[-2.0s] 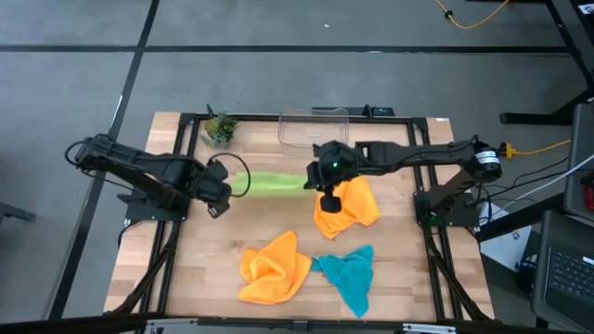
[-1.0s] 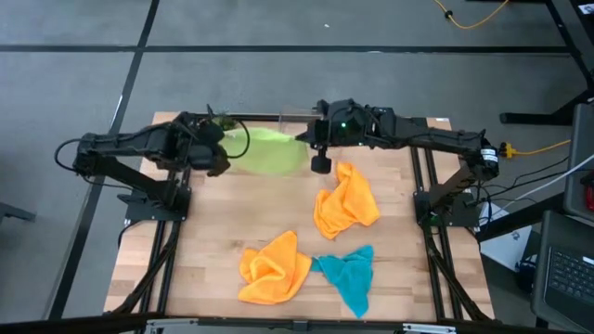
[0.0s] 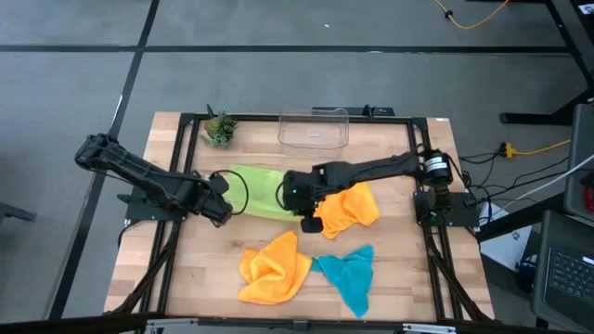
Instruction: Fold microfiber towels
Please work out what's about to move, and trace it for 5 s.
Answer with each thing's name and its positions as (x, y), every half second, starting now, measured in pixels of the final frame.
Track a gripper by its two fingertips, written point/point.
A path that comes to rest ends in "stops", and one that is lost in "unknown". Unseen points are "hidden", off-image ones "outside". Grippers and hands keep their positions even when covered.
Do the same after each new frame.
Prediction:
orange microfiber towel: (346, 201) (346, 201) (346, 201) (346, 201) (346, 201) (346, 201) (346, 201) (346, 201) (353, 193) (383, 170) (384, 164)
orange microfiber towel: (274, 270) (274, 270) (274, 270) (274, 270) (274, 270) (274, 270) (274, 270) (274, 270) (316, 252) (358, 224) (365, 217)
teal microfiber towel: (348, 276) (348, 276) (348, 276) (348, 276) (348, 276) (348, 276) (348, 276) (348, 276) (367, 276) (378, 265) (378, 264)
robot's left gripper: (216, 198)/(216, 198) (225, 180)/(225, 180) (234, 168)/(234, 168) (231, 162)/(234, 165) (234, 164)/(237, 169) (234, 187)/(237, 193) (234, 181)/(237, 187) stops
robot's right gripper: (295, 216)/(295, 216) (298, 192)/(298, 192) (303, 181)/(303, 181) (305, 176)/(308, 167) (308, 186)/(310, 176) (333, 202)/(335, 191) (287, 250)/(284, 238) (283, 272)/(279, 260) (331, 245)/(328, 234) (370, 217)/(369, 205) (349, 195)/(352, 184)

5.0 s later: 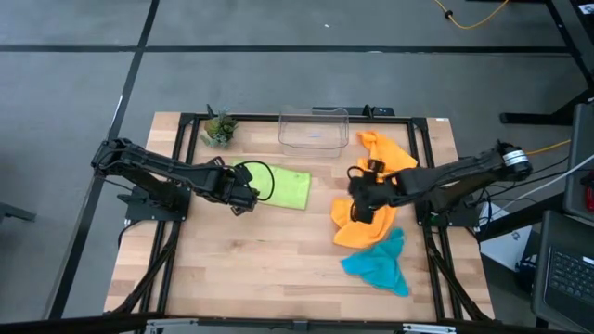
green microfiber towel: (268, 186) (268, 186) (268, 186) (268, 186) (272, 208) (261, 218) (245, 221) stops
robot's left gripper: (234, 180)/(237, 185) (290, 191)/(293, 196) (300, 187)/(303, 191) (292, 191)/(295, 195) (290, 216)/(293, 221) (271, 253)/(272, 258) (250, 216)/(253, 220) (254, 197)/(258, 200) (254, 197)/(258, 201) (255, 197)/(258, 200) (255, 191)/(258, 195)
robot's right gripper: (349, 195)/(352, 184) (334, 175)/(339, 163) (356, 160)/(361, 148) (357, 160)/(362, 148) stops

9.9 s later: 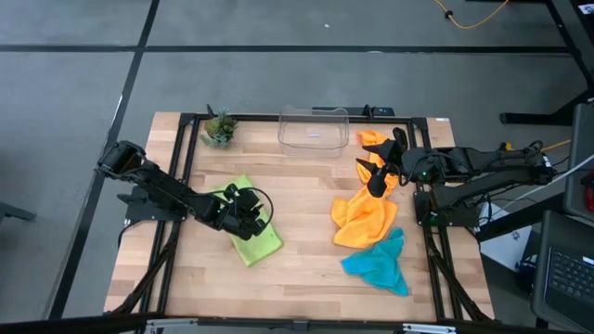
green microfiber towel: (245, 221) (245, 221) (245, 221) (245, 221) (245, 221) (246, 221) (252, 219) (260, 216) (270, 219) stops
robot's left gripper: (260, 201)/(263, 205) (260, 201)/(263, 205) (260, 203)/(263, 207) (258, 202)/(261, 207) (255, 201)/(257, 205) (247, 192)/(250, 197) (242, 190)/(245, 195) (242, 191)/(245, 195) (242, 192)/(245, 196) (244, 193)/(247, 197) (257, 198)/(258, 203)
robot's right gripper: (356, 160)/(362, 149) (356, 160)/(362, 149) (350, 162)/(356, 152) (297, 209)/(300, 197) (269, 222)/(271, 211) (249, 218)/(251, 207) (260, 209)/(262, 199) (276, 211)/(280, 202) (290, 208)/(294, 197) (328, 186)/(330, 174) (304, 198)/(304, 187)

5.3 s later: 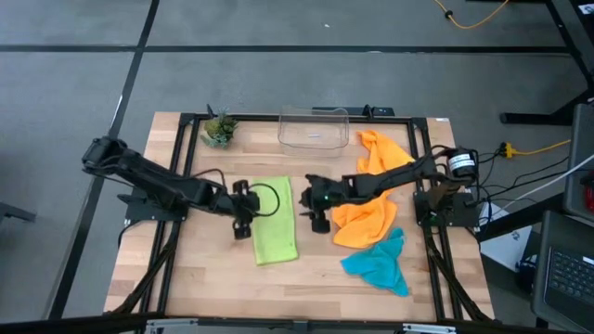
robot's left gripper: (259, 212)/(259, 218) (262, 245)/(261, 251) (262, 258)/(259, 265) (264, 255)/(260, 266) (267, 258)/(264, 269) (262, 258)/(259, 268) (260, 257)/(257, 267) (260, 255)/(258, 262) (259, 256)/(259, 256) (261, 261)/(261, 261) (256, 244)/(256, 244)
robot's right gripper: (300, 218)/(299, 207) (300, 246)/(298, 234) (294, 261)/(291, 249) (291, 262)/(288, 250) (296, 266)/(292, 255) (296, 264)/(293, 253) (296, 263)/(294, 252) (296, 259)/(294, 248) (295, 253)/(295, 252) (296, 258)/(296, 257) (291, 236)/(291, 236)

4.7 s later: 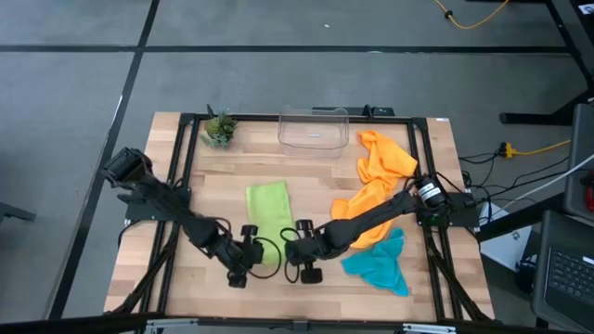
green microfiber towel: (269, 223) (268, 209) (268, 199) (270, 195) stops
robot's left gripper: (261, 261)/(261, 261) (252, 226)/(252, 226) (250, 200)/(250, 200) (249, 188)/(249, 188) (255, 193)/(255, 193) (254, 197)/(254, 197) (253, 193)/(252, 197) (254, 178)/(254, 185) (243, 206)/(245, 213) (235, 191)/(238, 198) (245, 200)/(246, 207)
robot's right gripper: (296, 255)/(296, 255) (287, 216)/(287, 216) (283, 193)/(283, 193) (281, 181)/(281, 181) (288, 190)/(288, 190) (289, 196)/(289, 196) (289, 197)/(290, 190) (290, 197)/(291, 189) (309, 209)/(311, 201) (331, 188)/(335, 181) (313, 214)/(317, 207)

